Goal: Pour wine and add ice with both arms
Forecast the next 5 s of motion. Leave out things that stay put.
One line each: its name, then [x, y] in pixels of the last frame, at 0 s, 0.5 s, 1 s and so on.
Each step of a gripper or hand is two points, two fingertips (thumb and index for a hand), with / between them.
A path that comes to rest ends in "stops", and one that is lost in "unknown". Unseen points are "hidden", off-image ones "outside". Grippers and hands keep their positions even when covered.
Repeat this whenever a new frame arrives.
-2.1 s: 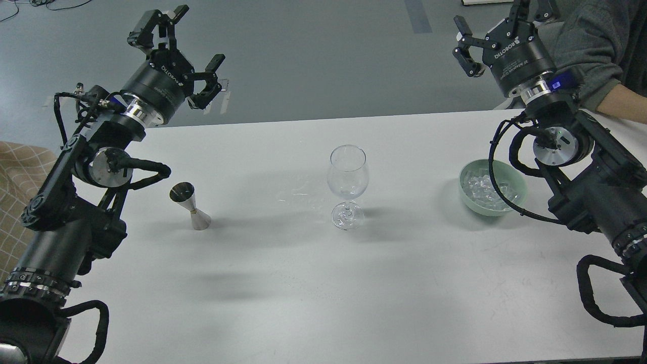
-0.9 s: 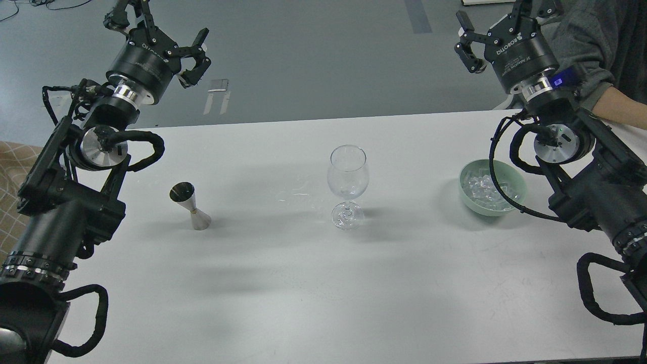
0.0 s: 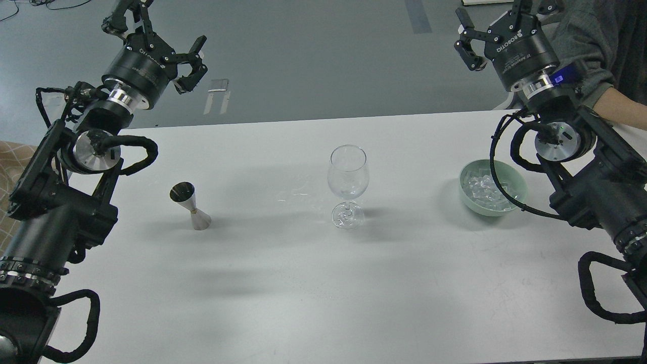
robot's left gripper: outside/[200, 35] outside/[199, 34] [117, 14]/[167, 56] [87, 129]/[144, 156] [140, 202]/[189, 219] [146, 206]/[192, 217] [152, 210]/[196, 222] [160, 209]/[203, 221] [166, 205]/[207, 216] [169, 195]/[209, 206] [186, 192]/[208, 199]
robot's right gripper: outside/[461, 10] outside/[460, 12] outside/[468, 12] outside/[469, 17] outside/[474, 27] outside/[475, 28] outside/[475, 33] outside/[476, 36] outside/[475, 38] [517, 1]/[474, 41] [517, 4]/[475, 44]

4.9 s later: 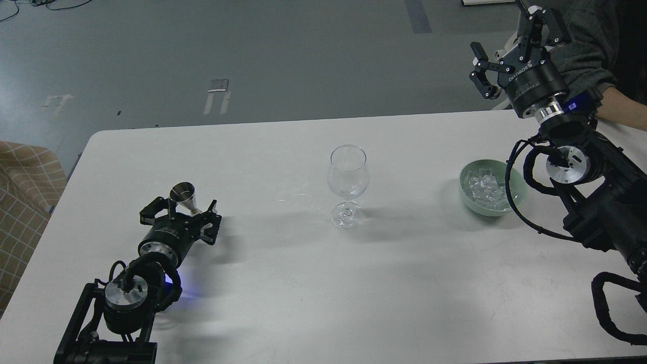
metal jigger: [190, 206] [193, 205] [194, 196] [219, 162] [248, 132] [286, 129] [304, 127] [315, 132] [323, 136] [324, 134] [321, 129]
robot's left gripper: [185, 192]/[210, 200] [191, 193]/[203, 197] [197, 190]/[197, 190] [223, 159]/[223, 159] [253, 131]/[253, 131] [292, 128]/[292, 128] [308, 123]/[308, 123] [318, 129]/[318, 129] [326, 133]/[326, 133] [322, 128]/[322, 128] [319, 122]/[319, 122]
robot's right gripper: [517, 4]/[475, 44] [518, 4]/[476, 44] [518, 4]/[476, 44] [517, 9]/[476, 48] [516, 14]/[475, 53] [516, 17]/[475, 56] [516, 22]/[475, 60] [517, 24]/[477, 62] stops

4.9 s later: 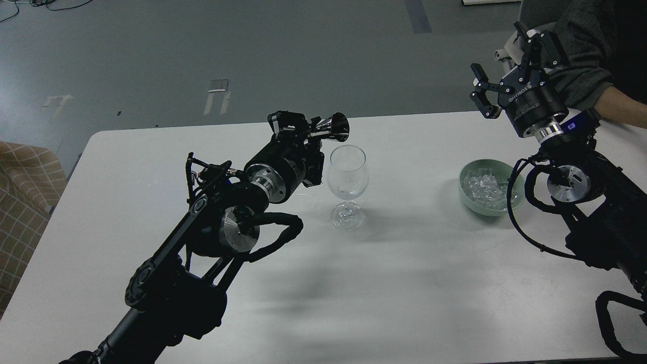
metal jigger: [320, 129] [323, 129] [323, 128] [320, 126] [314, 127] [316, 127] [309, 125] [305, 123] [237, 117] [203, 159] [188, 193]
robot's left gripper: [319, 122]/[319, 122] [323, 123]/[323, 123] [321, 119]/[321, 119] [318, 116]/[318, 116] [314, 117]/[314, 117] [314, 114]/[314, 114] [308, 110]/[308, 110] [305, 107]/[305, 107] [231, 113]/[231, 113] [180, 155]/[189, 158] [178, 178]/[197, 186]
robot's right gripper: [516, 27]/[475, 65] [516, 27]/[475, 65] [515, 28]/[474, 65] [515, 27]/[474, 65] [514, 31]/[474, 68] [515, 33]/[474, 70] [514, 33]/[473, 70] [515, 33]/[475, 70] [515, 33]/[474, 70] [513, 36]/[473, 73] [513, 42]/[474, 78]

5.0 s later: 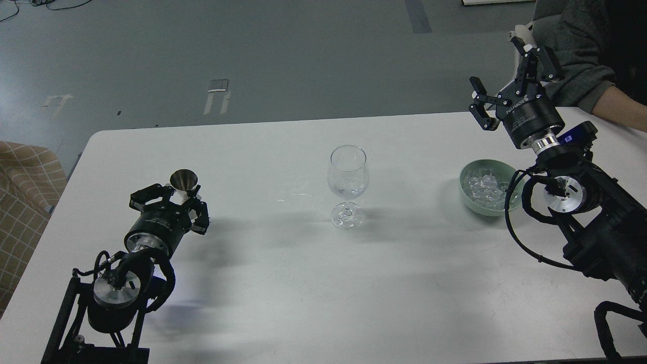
metal jigger: [188, 195] [190, 203] [190, 205] stops
human hand on the left: outside outside outside outside outside outside outside outside [642, 157]/[641, 177] [610, 118]/[610, 137] [585, 99]/[578, 115]
robot's left gripper: [177, 179]/[198, 187] [175, 183]/[200, 192] [170, 183]/[203, 196] [166, 187]/[208, 204] [164, 202]/[205, 220] [149, 218]/[193, 237] [23, 155]/[83, 180] [44, 20]/[92, 68] outside/[163, 35] outside/[176, 39] outside/[178, 44]
robot's right gripper: [513, 42]/[474, 78] [513, 42]/[474, 78] [513, 43]/[474, 79] [513, 40]/[474, 76] [518, 35]/[478, 72] [521, 34]/[481, 71] [527, 22]/[485, 61] outside/[516, 44] [531, 83]/[546, 102] [484, 168]/[514, 163] [483, 174]/[503, 170]

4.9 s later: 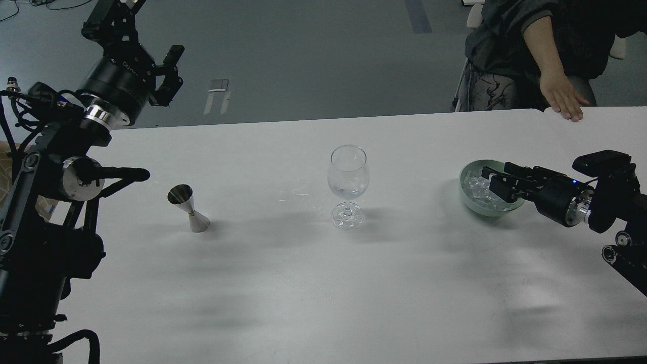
clear ice cube: [479, 183] [479, 183] [479, 183] [479, 183] [481, 170] [493, 104] [484, 47] [386, 93] [363, 135] [354, 153] [349, 169]
human hand on the left: [588, 103]/[581, 118] [558, 70]/[554, 84] [551, 52]/[540, 62] [645, 69]/[645, 86] outside outside outside outside outside outside outside
robot's left gripper: outside/[177, 43] outside/[179, 46] outside/[179, 45] outside/[179, 45] outside/[179, 45] outside/[179, 45] outside/[183, 45] outside/[183, 45] outside/[192, 47] [158, 7]/[192, 53] [158, 9]/[192, 55]
robot's right gripper: [482, 174]/[503, 170] [478, 180]/[499, 175] [480, 180]/[497, 176] [476, 182]/[492, 178] [483, 181]/[484, 181] [514, 129]/[514, 129] [482, 37]/[482, 37] [369, 99]/[369, 99] [362, 137]/[362, 137] [354, 150]/[354, 149] [345, 165]/[355, 150]

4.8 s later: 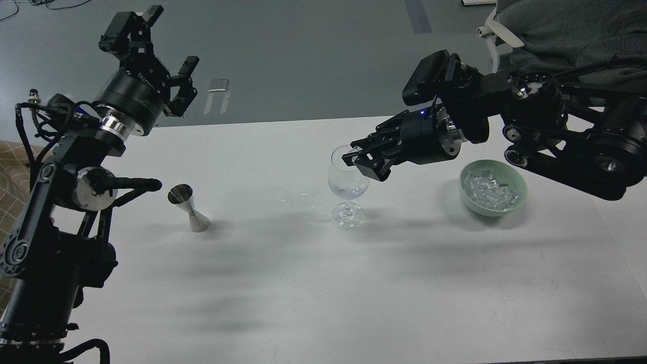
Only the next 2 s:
clear ice cube: [350, 163] [348, 180] [348, 187] stops
robot's left gripper: [158, 8]/[192, 55] [158, 9]/[192, 55] [154, 1]/[189, 49] outside/[178, 30] [173, 4]/[206, 50]
robot's right gripper: [348, 161]/[353, 155] [344, 165]/[357, 146] [340, 43]/[372, 35] outside outside

